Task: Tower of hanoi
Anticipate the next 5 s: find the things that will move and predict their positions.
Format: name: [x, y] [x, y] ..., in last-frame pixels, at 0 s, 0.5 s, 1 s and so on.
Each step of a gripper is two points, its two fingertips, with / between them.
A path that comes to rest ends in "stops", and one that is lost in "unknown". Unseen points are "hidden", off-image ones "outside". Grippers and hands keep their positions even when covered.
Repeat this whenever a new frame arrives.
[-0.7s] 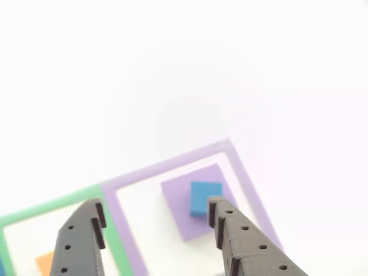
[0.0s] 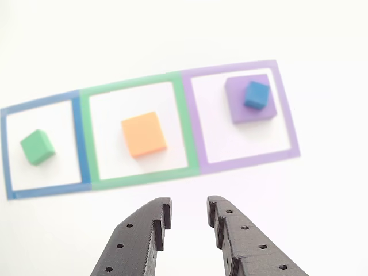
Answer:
green cube: [38, 147] [62, 154] [86, 160] [106, 177] [123, 199] [156, 228] [165, 236] stops
black two-finger gripper: [168, 200]/[211, 198] [106, 206]/[211, 198] [45, 212]/[211, 198] [16, 214]/[211, 198] [16, 214]/[211, 198] [19, 213]/[211, 198] [39, 208]/[211, 198] [84, 202]/[212, 198] [123, 198]/[212, 198] stops

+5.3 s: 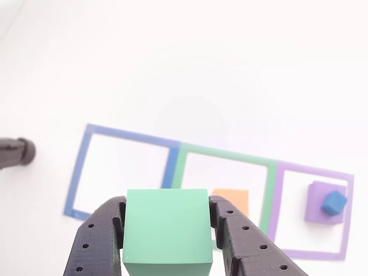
green cube: [168, 236] [168, 236] [168, 236] [168, 236] [168, 236] [168, 236] [168, 238] [167, 242] [154, 234] [122, 209] [89, 185]
black two-finger gripper: [123, 198]/[212, 198] [123, 198]/[212, 198] [123, 198]/[212, 198] [123, 198]/[212, 198] [123, 198]/[212, 198] [123, 198]/[212, 198] [108, 199]/[212, 198] [84, 201]/[211, 198] [87, 202]/[211, 198] [132, 201]/[211, 198] [177, 201]/[210, 198]

